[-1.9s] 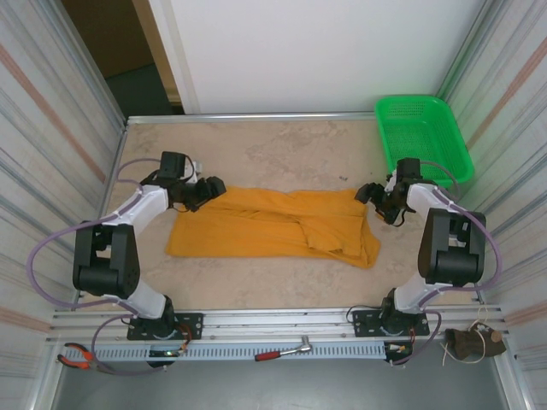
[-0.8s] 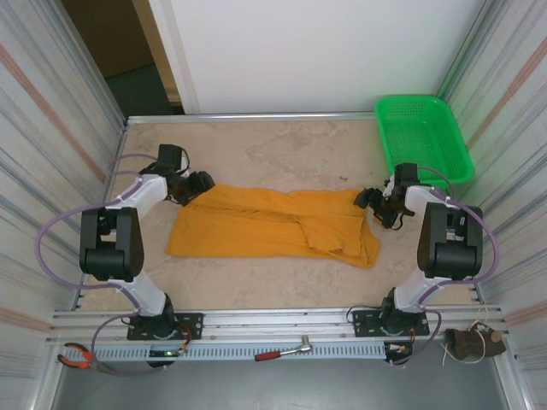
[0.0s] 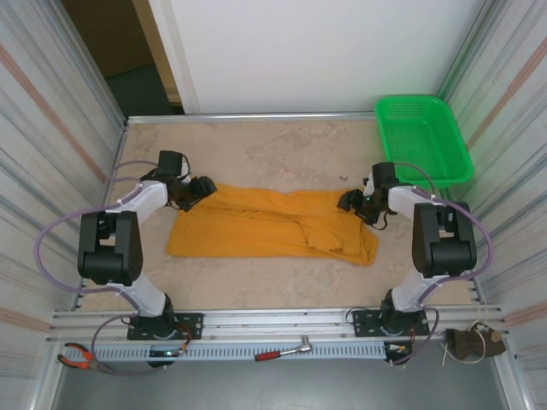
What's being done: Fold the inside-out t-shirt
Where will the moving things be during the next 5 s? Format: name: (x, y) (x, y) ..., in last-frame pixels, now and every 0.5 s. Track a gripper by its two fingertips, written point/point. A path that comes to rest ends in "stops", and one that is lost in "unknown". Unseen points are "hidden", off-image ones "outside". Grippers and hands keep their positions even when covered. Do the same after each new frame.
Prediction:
orange t-shirt: (273, 224) (266, 224) (276, 225) (281, 226) (262, 228) (249, 230) (240, 233) stops
robot's left gripper: (200, 201)/(214, 191) (197, 199)/(212, 190) (219, 218)/(234, 211) (217, 194)/(233, 186) (199, 190)/(212, 179) (198, 190)/(208, 177) (188, 181)/(197, 167) (186, 181)/(195, 167) (229, 205)/(246, 201) (235, 220)/(256, 224) (229, 228)/(230, 228)
robot's right gripper: (339, 207)/(353, 215) (336, 211)/(337, 212) (360, 202)/(361, 203) (339, 194)/(340, 194) (300, 195)/(301, 196) (261, 198)/(262, 198) (227, 210)/(231, 210) (233, 215)/(258, 214) (285, 203)/(304, 209) (279, 202)/(295, 209) (280, 204)/(295, 212)

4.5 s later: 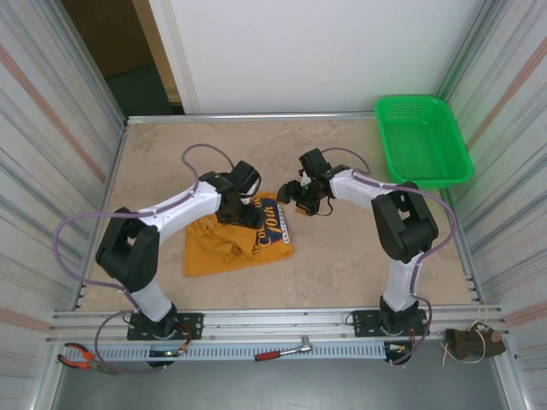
orange t-shirt: (237, 235) (237, 234) (237, 234) (237, 233) (260, 225) (283, 217) (286, 217) (286, 217) (288, 216) stops
robot's left gripper: (235, 220)/(256, 224) (230, 227)/(231, 227) (186, 251)/(213, 239) (233, 229)/(259, 219) (215, 257)/(239, 243) (248, 189)/(271, 181) (232, 156)/(254, 149) (241, 190)/(260, 181) (258, 190)/(264, 187) (264, 169)/(265, 168) (247, 176)/(257, 168)
robot's right gripper: (280, 202)/(295, 209) (279, 204)/(295, 212) (279, 201)/(295, 208) (270, 197)/(286, 204) (285, 207)/(286, 207) (308, 243)/(311, 245) (331, 200)/(343, 209) (321, 188)/(331, 194) (323, 188)/(332, 195) (324, 189)/(334, 195) (332, 187)/(341, 194)

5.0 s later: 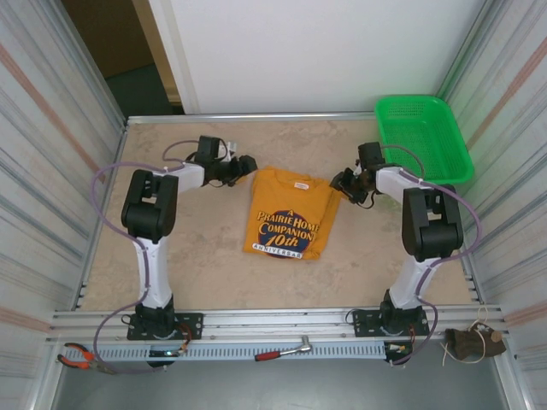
robot's left gripper: (247, 176)/(257, 168) (262, 186)/(275, 181) (265, 207)/(279, 201) (265, 211)/(278, 202) (264, 210)/(277, 201) (259, 204)/(274, 198) (253, 230)/(269, 225) (257, 240)/(272, 237) (263, 215)/(280, 212) (271, 233)/(285, 230) (252, 204)/(272, 198)
robot's right gripper: (332, 187)/(341, 194) (316, 224)/(324, 228) (310, 251)/(320, 255) (317, 258)/(317, 258) (323, 269)/(329, 271) (334, 227)/(341, 232) (320, 210)/(326, 215) (333, 203)/(334, 203) (327, 211)/(331, 214) (317, 237)/(320, 239) (331, 196)/(347, 206)

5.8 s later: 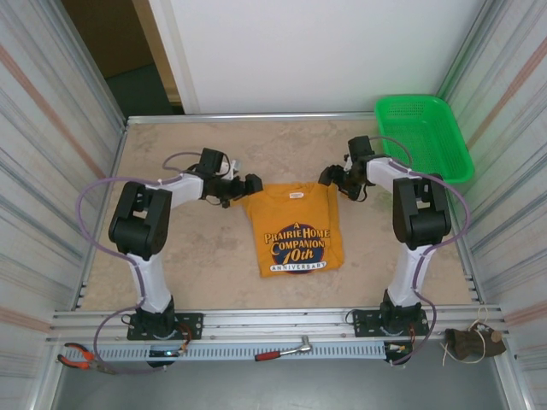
orange t-shirt: (296, 226) (297, 228) (298, 226) (286, 178) (288, 188) (290, 199) (293, 179) (283, 180) stops
robot's left gripper: (244, 200)/(263, 191) (262, 198)/(277, 191) (272, 194)/(273, 194) (261, 143)/(261, 143) (258, 119)/(258, 119) (266, 191)/(266, 191) (261, 168)/(262, 168) (244, 172)/(258, 169) (264, 159)/(282, 154) (262, 184)/(276, 174) (241, 164)/(259, 154)
robot's right gripper: (322, 184)/(339, 193) (312, 188)/(325, 194) (314, 191)/(315, 191) (317, 149)/(317, 149) (324, 122)/(324, 123) (321, 196)/(322, 196) (321, 160)/(321, 161) (314, 160)/(323, 167) (302, 157)/(305, 160) (302, 172)/(304, 175) (302, 163)/(305, 166)

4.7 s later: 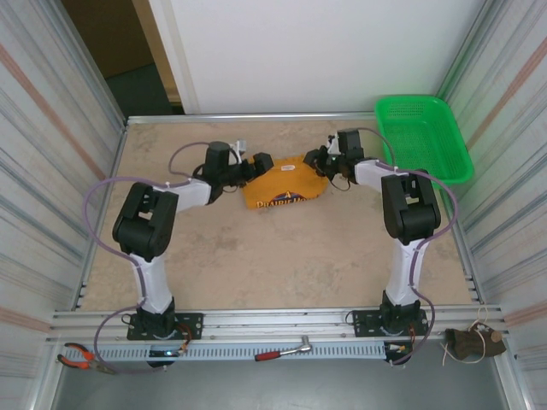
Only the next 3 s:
orange t-shirt: (283, 181) (282, 182) (281, 183) (256, 179) (214, 170) (206, 168) (206, 167)
robot's left gripper: (258, 173)/(274, 163) (242, 177)/(261, 168) (260, 179)/(265, 176) (215, 155)/(216, 154) (164, 163)/(187, 155) (175, 199)/(203, 202) (165, 194)/(194, 195)
robot's right gripper: (303, 161)/(305, 164) (302, 166)/(305, 169) (302, 165)/(306, 169) (321, 146)/(337, 160) (373, 178)/(400, 193) (372, 195)/(400, 202) (368, 191)/(396, 195)

